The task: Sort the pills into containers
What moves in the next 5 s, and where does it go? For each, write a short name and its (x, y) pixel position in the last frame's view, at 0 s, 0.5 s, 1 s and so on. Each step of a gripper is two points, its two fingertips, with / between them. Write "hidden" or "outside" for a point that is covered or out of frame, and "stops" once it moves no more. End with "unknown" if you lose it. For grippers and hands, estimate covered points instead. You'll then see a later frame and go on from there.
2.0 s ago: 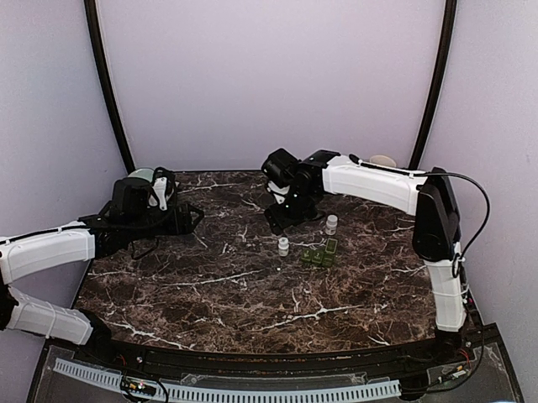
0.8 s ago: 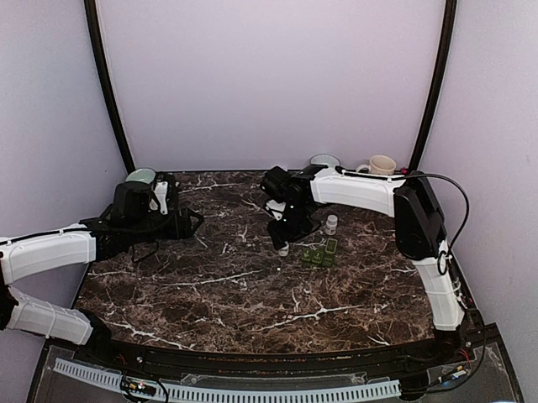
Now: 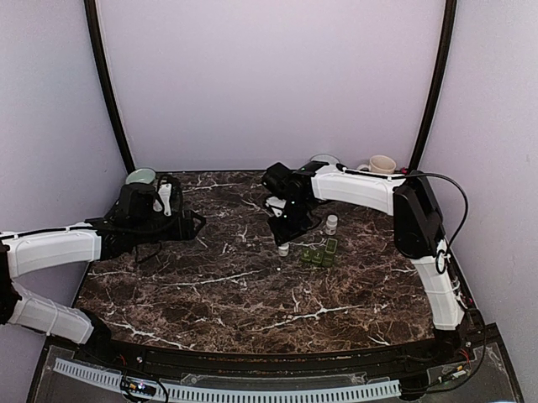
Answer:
white pill bottle: (283, 247) (283, 247) (284, 246) (298, 240) (323, 238) (329, 245) (335, 253) (330, 254) (318, 254) (306, 255) (300, 256)
green pill organizer: (319, 254) (319, 254) (319, 254) (319, 254) (319, 254) (319, 254) (319, 254) (311, 255) (298, 256) (286, 256) (279, 255)
robot's left gripper: (186, 222)/(205, 221) (186, 222)/(206, 221) (187, 222)/(206, 221) (193, 227)/(211, 227) (217, 224)/(235, 226) (233, 223)/(250, 225) (233, 223)/(251, 226) (230, 226)/(248, 229) (226, 227)/(244, 230) (223, 230)/(241, 233) (221, 232)/(239, 235)
robot's right gripper: (279, 243)/(288, 239) (280, 243)/(287, 240) (281, 242)/(287, 240) (291, 231)/(298, 229) (328, 233)/(335, 231) (341, 244)/(349, 243) (337, 249)/(344, 247) (329, 248)/(336, 246) (315, 247)/(322, 246) (304, 250)/(311, 248) (295, 251)/(302, 249)

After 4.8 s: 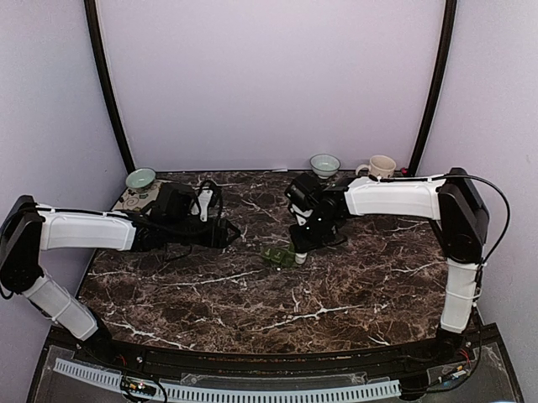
white pill bottle: (300, 255) (299, 257) (288, 242) (272, 232) (260, 227) (255, 225) (252, 225) (251, 224) stops
robot's left gripper: (222, 231)/(240, 234) (221, 232)/(239, 234) (227, 238)/(244, 240) (235, 239)/(248, 238) (245, 239)/(250, 236) (243, 231)/(244, 225) (244, 230)/(243, 224) (246, 231)/(244, 226) (247, 231)/(245, 226) (249, 227)/(248, 224) (249, 226)/(248, 223)
robot's right gripper: (298, 249)/(305, 247) (295, 252)/(302, 250) (292, 232)/(299, 231) (271, 226)/(277, 226) (264, 218)/(268, 221) (261, 215)/(264, 218) (257, 217)/(260, 221) (254, 217)/(257, 221) stops

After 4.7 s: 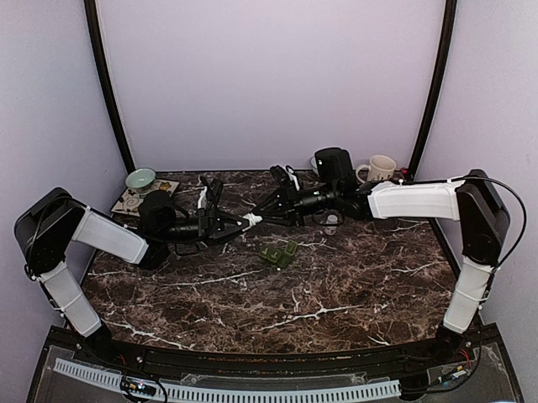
white pill bottle: (251, 221) (254, 220) (257, 219) (256, 215) (255, 210) (254, 205) (255, 198) (257, 193) (257, 186) (257, 181) (259, 187)
robot's left gripper: (249, 227)/(248, 223) (249, 226)/(248, 223) (254, 225)/(252, 221) (257, 218)/(255, 213) (255, 215)/(252, 210) (254, 212)/(250, 206) (255, 205)/(250, 198) (257, 200)/(251, 193) (257, 198)/(252, 190) (256, 190)/(250, 183) (257, 194)/(252, 189)
robot's right gripper: (254, 213)/(257, 218) (255, 213)/(257, 218) (260, 213)/(262, 216) (262, 206)/(265, 207) (260, 205)/(263, 204) (261, 203)/(262, 201) (263, 196)/(264, 194) (265, 192)/(266, 189) (265, 189)/(266, 186) (265, 197)/(268, 195) (275, 188)/(278, 191)

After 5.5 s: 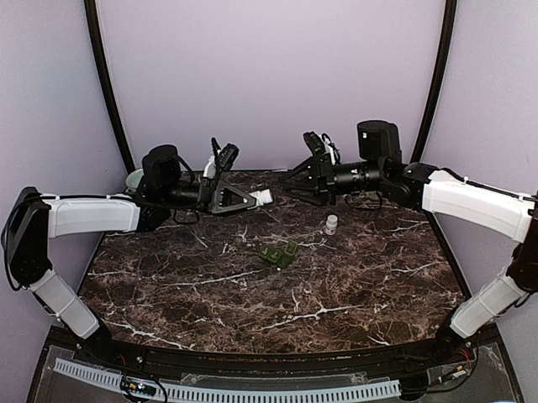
white pill bottle: (260, 199) (261, 203) (263, 203) (267, 205) (269, 206) (268, 203) (268, 202) (269, 202) (269, 202) (270, 199) (272, 196)
robot's left gripper: (257, 205)/(254, 203) (257, 208)/(256, 208) (261, 208)/(260, 207) (263, 210)/(263, 210) (264, 211)/(264, 211) (266, 208)/(265, 208) (266, 206)/(266, 206) (268, 211)/(266, 210) (269, 208)/(265, 203) (268, 205)/(263, 199) (271, 204)/(266, 196)
robot's right gripper: (280, 182)/(284, 191) (277, 192)/(282, 202) (276, 194)/(282, 205) (276, 192)/(281, 203) (275, 192)/(280, 203) (273, 197)/(278, 206) (274, 198)/(277, 204) (277, 204)/(279, 207) (280, 199)/(281, 200) (280, 195)/(281, 193) (283, 193)/(285, 190)

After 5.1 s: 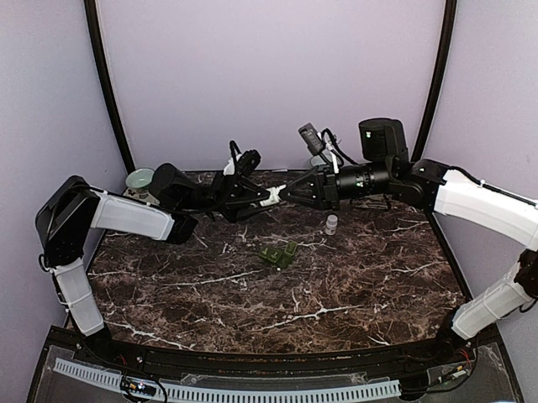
white pill bottle: (272, 196) (270, 195) (268, 191) (275, 197) (275, 197) (275, 196) (275, 193) (276, 187) (276, 182) (275, 179) (273, 177)
robot's left gripper: (271, 203)/(266, 196) (269, 203)/(264, 196) (266, 200)/(260, 193) (273, 204)/(269, 201) (274, 203)/(272, 202) (273, 203)/(271, 202) (273, 199)/(272, 199) (276, 197)/(273, 195) (277, 187)/(272, 181) (274, 185)/(270, 179) (273, 185)/(268, 179)
robot's right gripper: (283, 194)/(285, 190) (284, 196)/(286, 192) (291, 184)/(293, 183) (284, 185)/(288, 194) (283, 183)/(288, 195) (283, 187)/(287, 197) (282, 188)/(285, 194) (285, 188)/(286, 191) (287, 177)/(288, 175) (284, 176)/(287, 170) (282, 177)/(285, 170)

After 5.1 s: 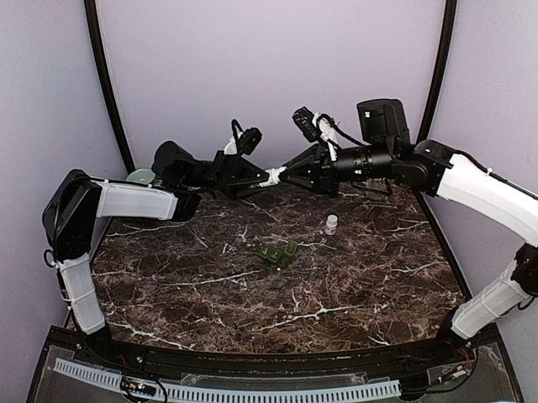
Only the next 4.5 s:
white pill bottle: (272, 176) (275, 175) (275, 174) (279, 181) (280, 185) (281, 188) (282, 185) (281, 187) (279, 185) (276, 182)
robot's left gripper: (273, 185)/(268, 179) (272, 183)/(266, 177) (273, 183)/(266, 177) (278, 189)/(273, 186) (279, 192)/(275, 190) (279, 194)/(276, 192) (279, 191)/(276, 189) (280, 192)/(277, 190) (279, 192)/(276, 189) (277, 189)/(274, 185)
robot's right gripper: (282, 176)/(285, 170) (279, 194)/(285, 183) (285, 197)/(293, 187) (300, 170)/(308, 177) (296, 167)/(301, 179) (295, 171)/(300, 186) (289, 175)/(294, 190) (286, 180)/(290, 190) (287, 181)/(289, 187) (287, 181)/(289, 181)

